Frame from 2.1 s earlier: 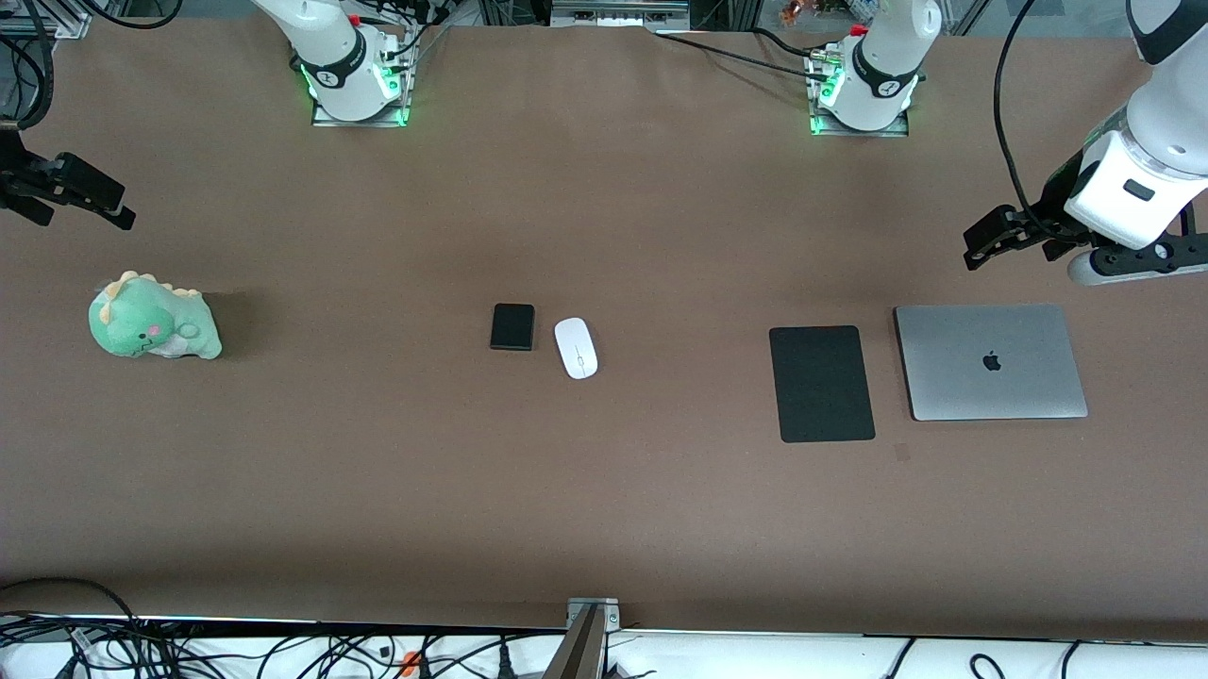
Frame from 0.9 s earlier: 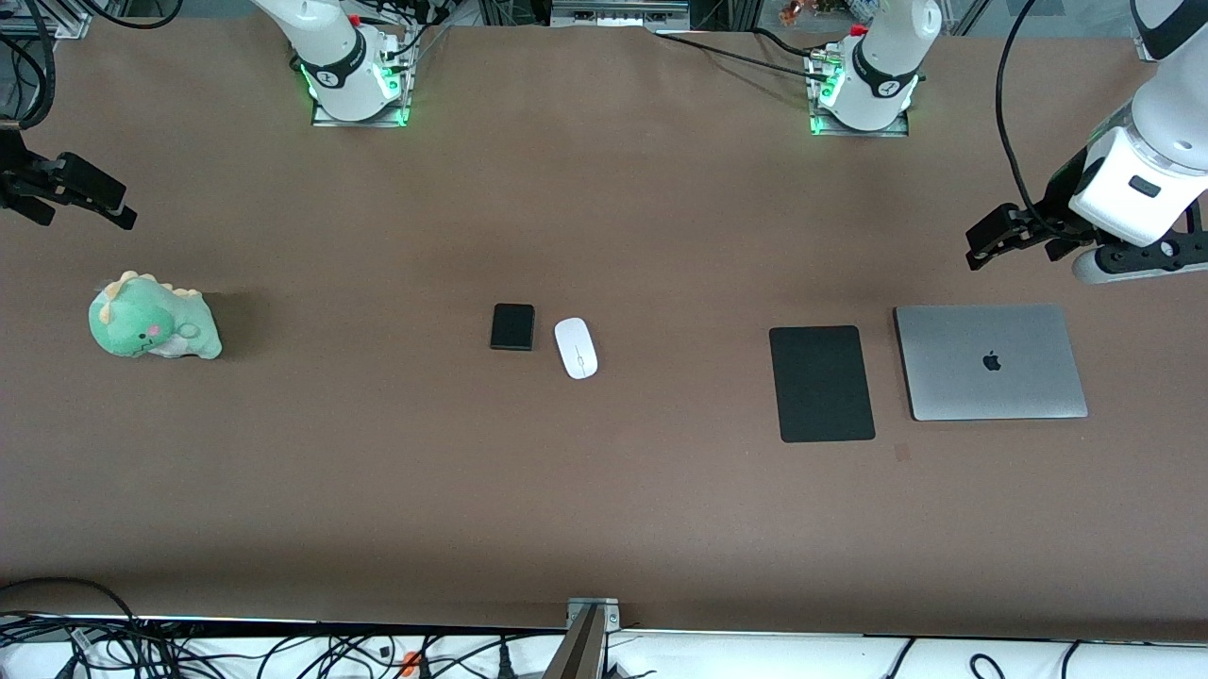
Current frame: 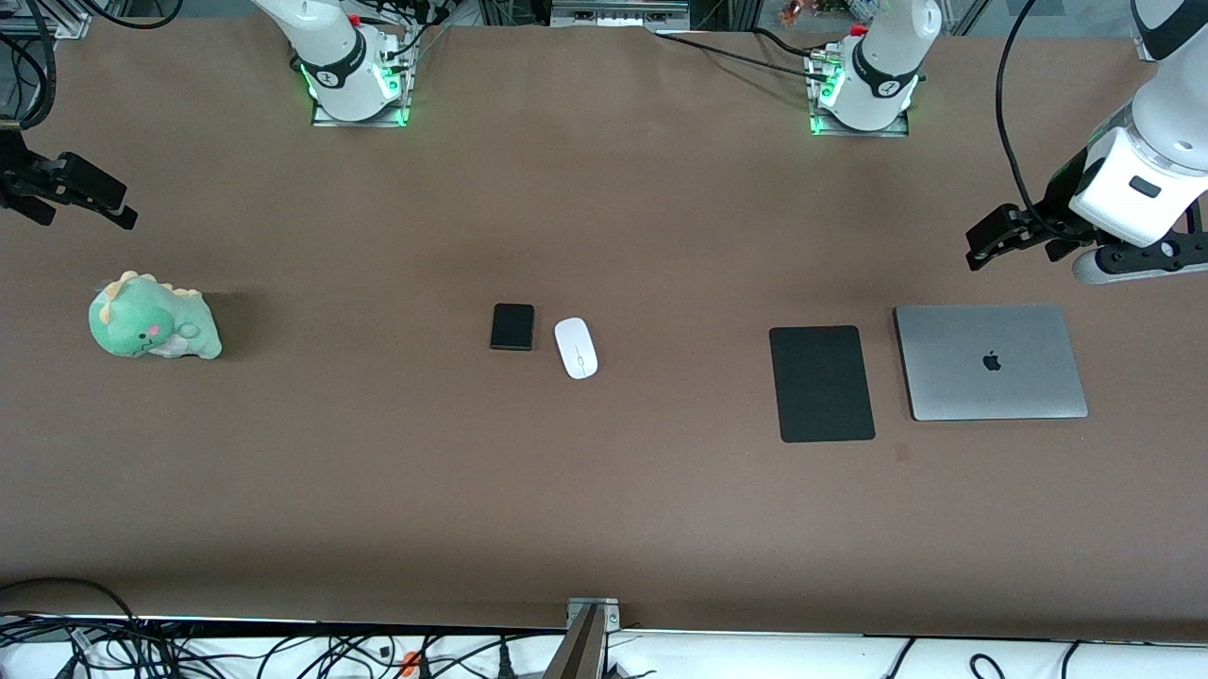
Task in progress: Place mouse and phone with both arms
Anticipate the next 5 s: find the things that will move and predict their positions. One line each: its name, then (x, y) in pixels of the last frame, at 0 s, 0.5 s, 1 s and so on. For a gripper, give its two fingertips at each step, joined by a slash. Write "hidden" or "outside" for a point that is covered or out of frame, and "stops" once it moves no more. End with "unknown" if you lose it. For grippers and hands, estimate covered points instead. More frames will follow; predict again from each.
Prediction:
robot's left gripper: (972, 263)/(1045, 254) (972, 263)/(1045, 254) (972, 263)/(1045, 254) (972, 263)/(1045, 254) (972, 263)/(1045, 254) (972, 263)/(1046, 254) (923, 268)/(995, 264) (863, 296)/(927, 295) (726, 326)/(784, 321) (604, 347)/(653, 334) (569, 348)/(616, 334)
robot's right gripper: (55, 219)/(130, 223) (55, 218)/(130, 222) (56, 219)/(131, 222) (56, 219)/(131, 222) (58, 219)/(132, 222) (59, 218)/(133, 222) (78, 217)/(150, 220) (144, 240)/(210, 242) (207, 270)/(267, 279) (238, 300)/(294, 309) (248, 304)/(304, 312)

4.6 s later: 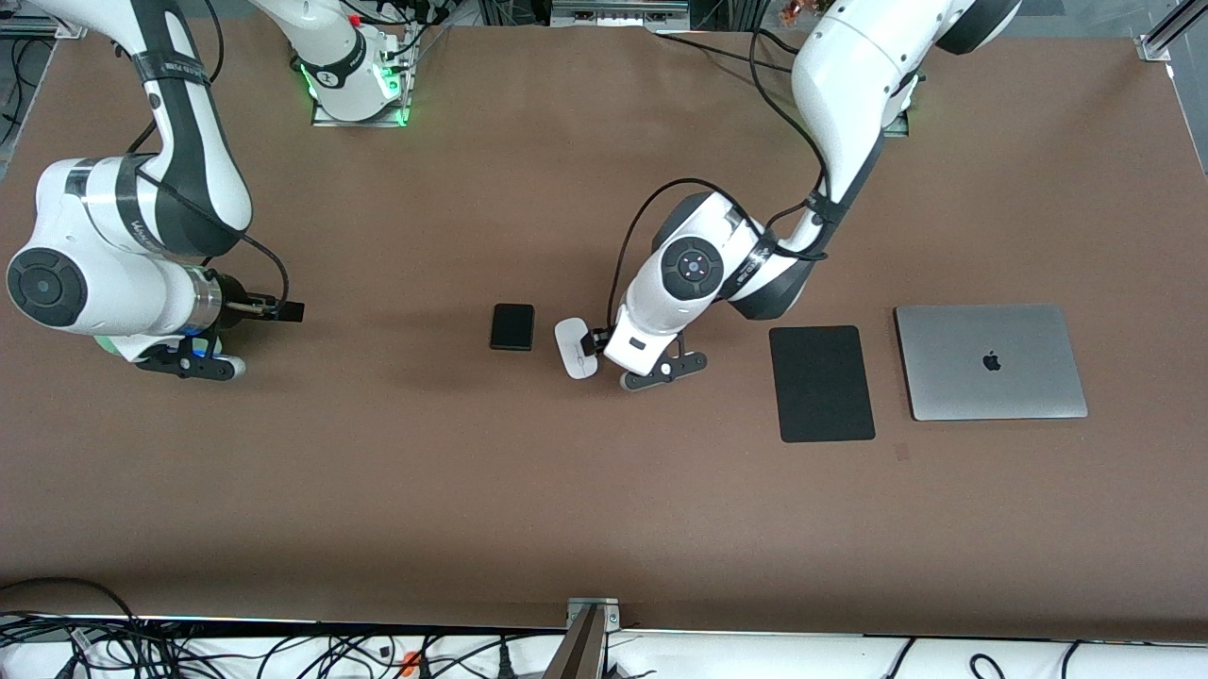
white computer mouse: (576, 347) (576, 347) (576, 347) (576, 347) hidden hidden hidden (827, 377) stops
robot's left gripper: (595, 350)/(643, 336) (560, 347)/(605, 332) (555, 354)/(600, 340) (564, 354)/(593, 346) (608, 397)/(639, 391) (717, 402)/(749, 401) (789, 379)/(821, 380) (810, 380)/(847, 382) (831, 399)/(884, 399) (945, 338)/(1011, 337) (994, 248)/(1069, 248)
robot's right gripper: (241, 302)/(297, 311) (248, 305)/(304, 313) (251, 306)/(307, 315) (254, 306)/(310, 315) (267, 305)/(322, 315) (326, 309)/(380, 320) (429, 328)/(481, 338) (477, 334)/(526, 339) (490, 318)/(536, 322) (485, 319)/(531, 323) (484, 325)/(529, 330)

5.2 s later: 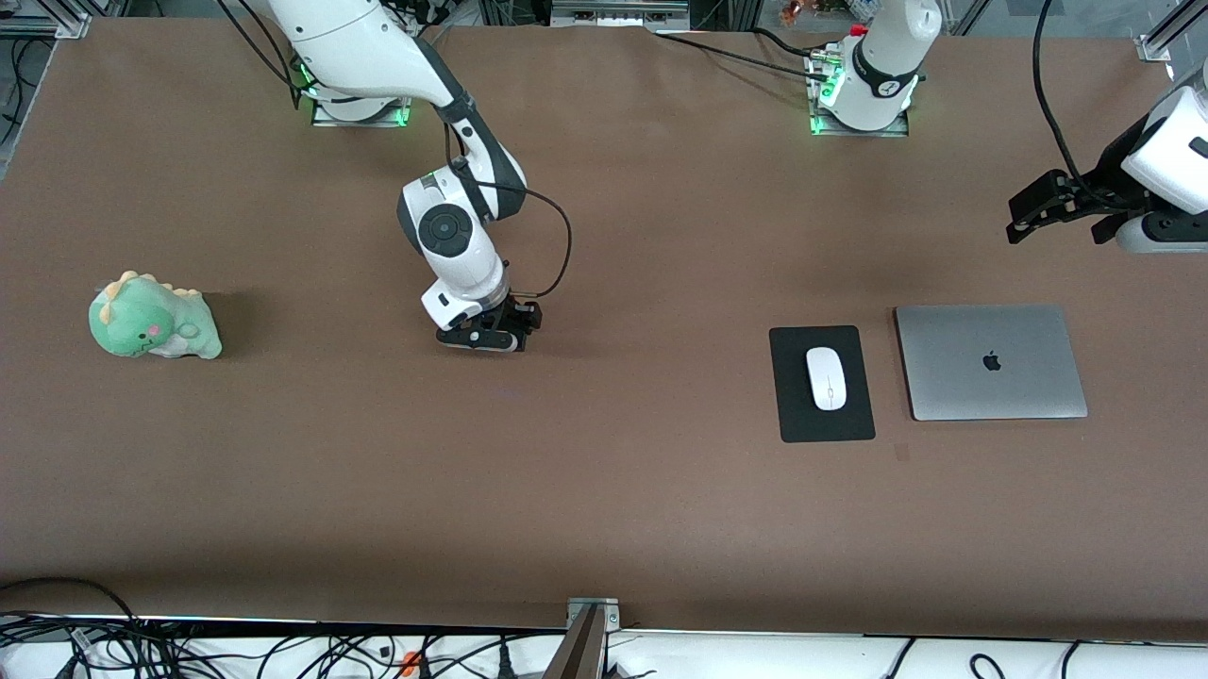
small black phone: (508, 328) (450, 341) (392, 354) (338, 360) (295, 344) (285, 341) stops
robot's right gripper: (488, 327)/(527, 331) (482, 325)/(521, 330) (412, 350)/(454, 350) (299, 356)/(341, 357) (273, 343)/(313, 344) (259, 337)/(298, 339) (251, 337)/(299, 339) (234, 339)/(285, 340) (202, 318)/(256, 317) (166, 277)/(227, 275) (120, 232)/(190, 233)

